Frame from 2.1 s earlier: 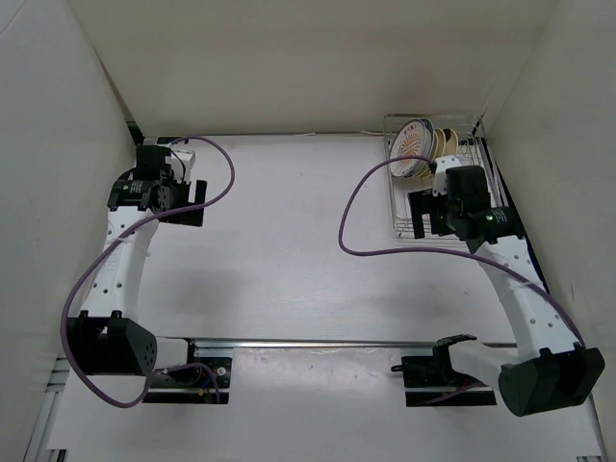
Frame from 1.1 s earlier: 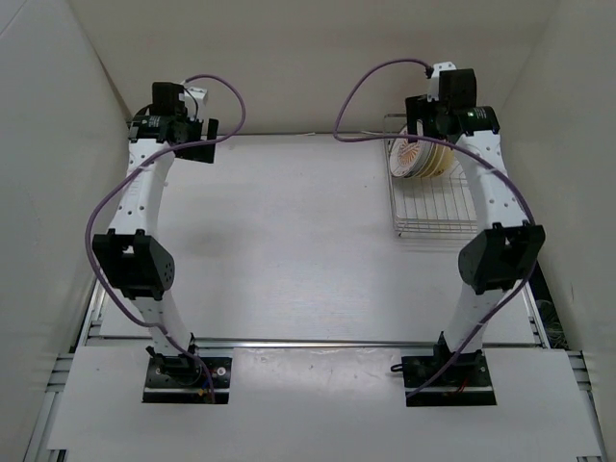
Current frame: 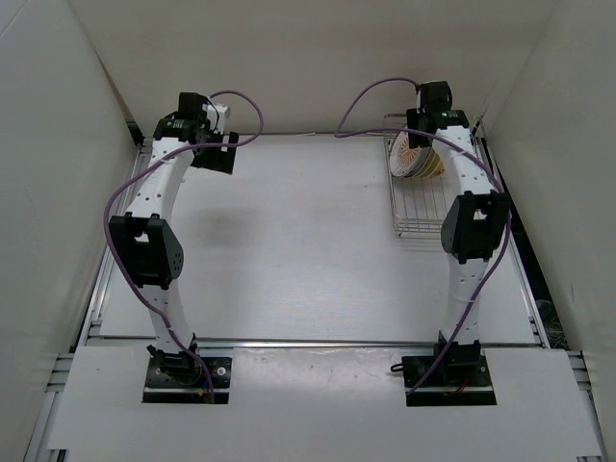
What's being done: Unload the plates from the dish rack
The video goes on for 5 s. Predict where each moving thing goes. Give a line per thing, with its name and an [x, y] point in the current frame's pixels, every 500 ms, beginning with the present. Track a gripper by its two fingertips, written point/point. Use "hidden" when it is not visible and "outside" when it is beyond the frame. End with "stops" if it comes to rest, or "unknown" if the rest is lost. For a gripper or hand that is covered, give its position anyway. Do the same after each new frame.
white plate with orange sunburst: [408, 149] [408, 149] [408, 149] [408, 149] [406, 149] [407, 140] [392, 123] [321, 196] [299, 205] [294, 203] [273, 172]
robot's left gripper: [199, 165]/[230, 171] [199, 166]/[230, 172] [199, 167]/[230, 173] [198, 171]/[229, 177] [197, 174]/[228, 180] [197, 174]/[228, 180] [210, 174]/[240, 181] [258, 198]/[275, 198] [268, 206]/[277, 203] [269, 202]/[271, 201] [254, 169]/[256, 168]
robot's right gripper: [417, 144]/[436, 142] [422, 139]/[441, 136] [414, 138]/[429, 135] [415, 140]/[429, 137] [417, 143]/[421, 142] [422, 133]/[422, 133] [412, 113]/[412, 113] [339, 188]/[339, 188] [317, 195]/[317, 195] [320, 187]/[334, 194] [403, 164]/[426, 167]

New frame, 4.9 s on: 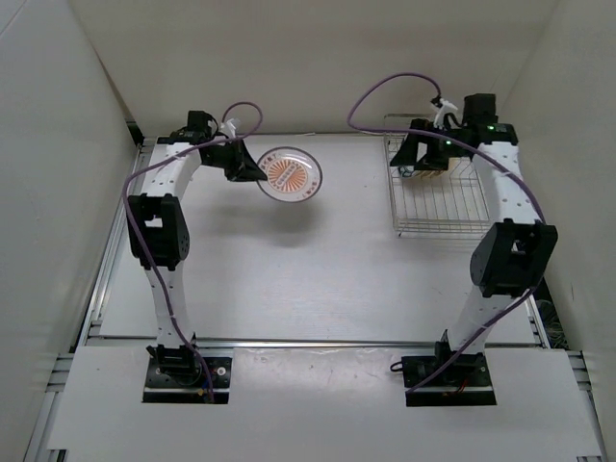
white plate with orange sunburst: [289, 174] [218, 166] [204, 173] stops
white plate with green rim: [416, 148] [416, 148] [416, 148] [416, 148] [416, 148] [416, 148] [416, 148] [416, 148] [416, 148] [417, 148] [443, 113]
robot's left gripper: [264, 178]/[266, 177] [194, 169]/[194, 167] [186, 187]/[188, 183] [164, 198]/[180, 180] [165, 156]/[189, 142] [209, 160]/[231, 155] [214, 163]/[234, 158] [214, 167]/[234, 162] [214, 169]/[234, 164] [214, 170]/[234, 165] [215, 174]/[235, 169]
robot's right gripper: [390, 164]/[412, 167] [445, 182]/[472, 182] [442, 186]/[469, 186] [444, 179]/[473, 182] [444, 134]/[480, 134] [424, 146]/[456, 145] [422, 144]/[444, 144] [425, 145]/[437, 144] [430, 140]/[432, 140] [433, 138]/[433, 138] [466, 104]/[466, 104]

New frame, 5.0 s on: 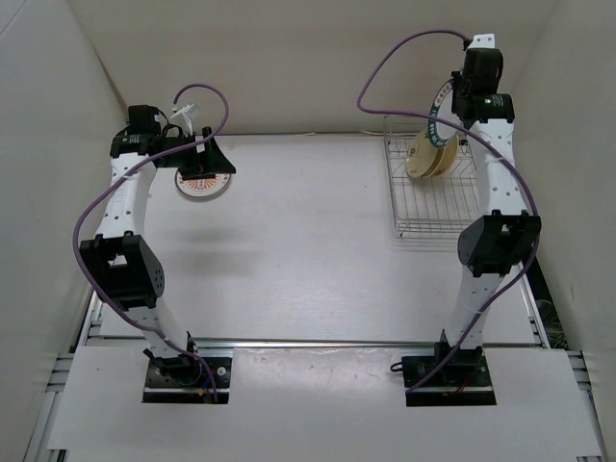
white plate with green rim: [445, 112] [363, 165] [326, 195] [303, 209] [299, 202] [298, 197] [298, 197] [273, 167] [213, 161] [198, 169] [200, 173]
robot's left gripper: [215, 175]/[235, 170] [224, 176]/[240, 169] [238, 185]/[247, 171] [259, 193]/[267, 179] [263, 196]/[270, 184] [273, 199]/[275, 196] [275, 201]/[276, 200] [257, 176]/[258, 174] [194, 170]/[195, 168] [182, 179]/[183, 177] [179, 191]/[190, 175]
robot's right gripper: [468, 102]/[468, 102] [388, 149]/[388, 149] [349, 179]/[349, 179] [323, 192]/[323, 192] [322, 186]/[322, 186] [322, 181]/[322, 181] [328, 178]/[339, 186] [416, 164]/[436, 168] [460, 184]/[487, 189] [458, 187]/[485, 192] [455, 186]/[480, 192]

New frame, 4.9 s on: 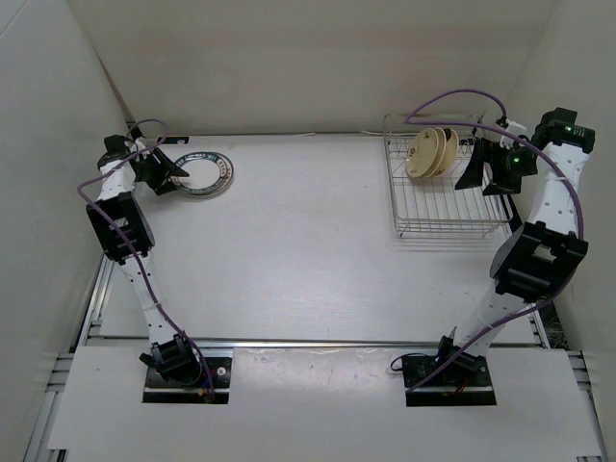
beige plate with small motifs: [423, 153] [423, 153] [423, 153] [423, 153] [423, 153] [423, 152] [423, 147] [407, 128] [359, 158] [319, 194] [311, 194]
robot's left gripper: [179, 187]/[189, 174] [178, 197]/[193, 178] [186, 151]/[201, 139] [222, 172]/[228, 160] [223, 174]/[228, 161] [223, 178]/[229, 165] [224, 178]/[229, 165] [226, 180]/[232, 167] [260, 193]/[261, 175] [277, 200]/[278, 183] [279, 199]/[280, 183]
robot's right gripper: [456, 187]/[482, 192] [451, 184]/[476, 191] [424, 146]/[452, 146] [440, 145]/[447, 145] [437, 146]/[444, 146] [433, 149]/[436, 149] [433, 143]/[435, 143] [446, 97]/[447, 97] [361, 176]/[362, 176] [332, 191]/[332, 192] [331, 186]/[331, 187]

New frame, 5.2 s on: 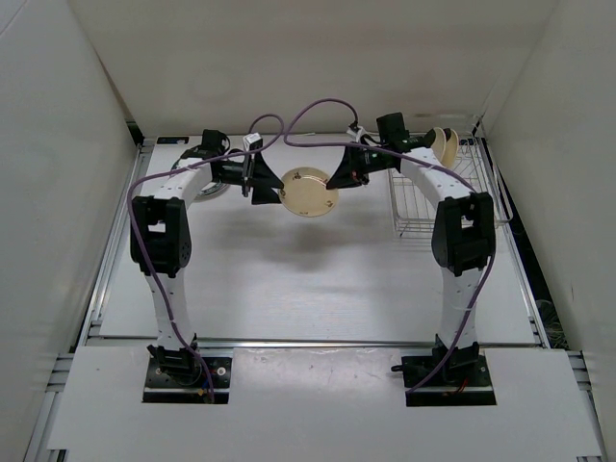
beige plate with small motifs: [308, 192] [305, 192] [307, 174] [305, 164] [297, 169] stops
beige plate with black patch: [431, 152] [431, 152] [431, 152] [431, 152] [431, 152] [431, 152] [431, 152] [431, 152] [432, 152] [434, 149] [443, 111]
robot's left gripper: [282, 200]/[284, 186] [284, 198]/[285, 194] [290, 179]/[292, 177] [288, 173]/[289, 171] [278, 177]/[283, 173] [270, 178]/[286, 167] [260, 162]/[279, 155] [258, 142]/[278, 141] [256, 156]/[276, 155] stops
robot's right gripper: [327, 186]/[327, 187] [322, 186]/[323, 186] [343, 170]/[355, 173] [426, 153]/[441, 155] [440, 175]/[457, 177] [444, 168]/[462, 170] [442, 147]/[464, 148] [439, 143]/[454, 144] [440, 149]/[447, 149] [450, 145]/[450, 145] [469, 109]/[470, 109]

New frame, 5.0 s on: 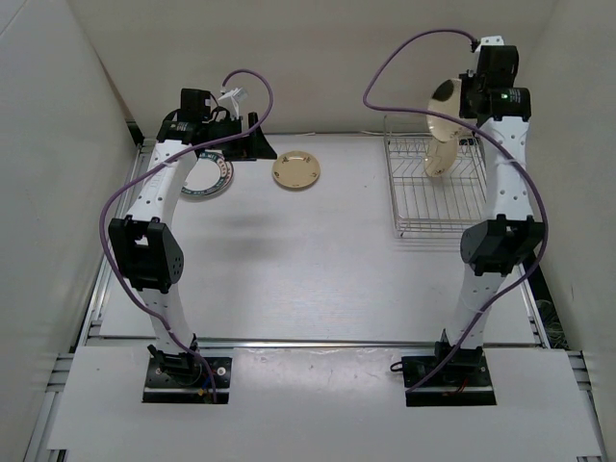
beige plate with black patch: [446, 110] [342, 172] [318, 182] [314, 182] [313, 181] [303, 161] [291, 156] [294, 163] [296, 166] stops
robot's left gripper: [256, 158]/[277, 156] [269, 170]/[284, 165] [281, 180]/[294, 174] [294, 184]/[296, 183] [294, 183]/[295, 183] [287, 165]/[288, 164] [274, 165]/[275, 164] [279, 169]/[281, 166] [280, 173]/[286, 167] [277, 168]/[285, 161] [272, 182]/[282, 175]
robot's right gripper: [469, 109]/[469, 109] [362, 171]/[362, 171] [336, 179]/[336, 179] [333, 179]/[333, 179] [353, 165]/[365, 173] [397, 152]/[413, 156] [400, 174]/[417, 178] stops

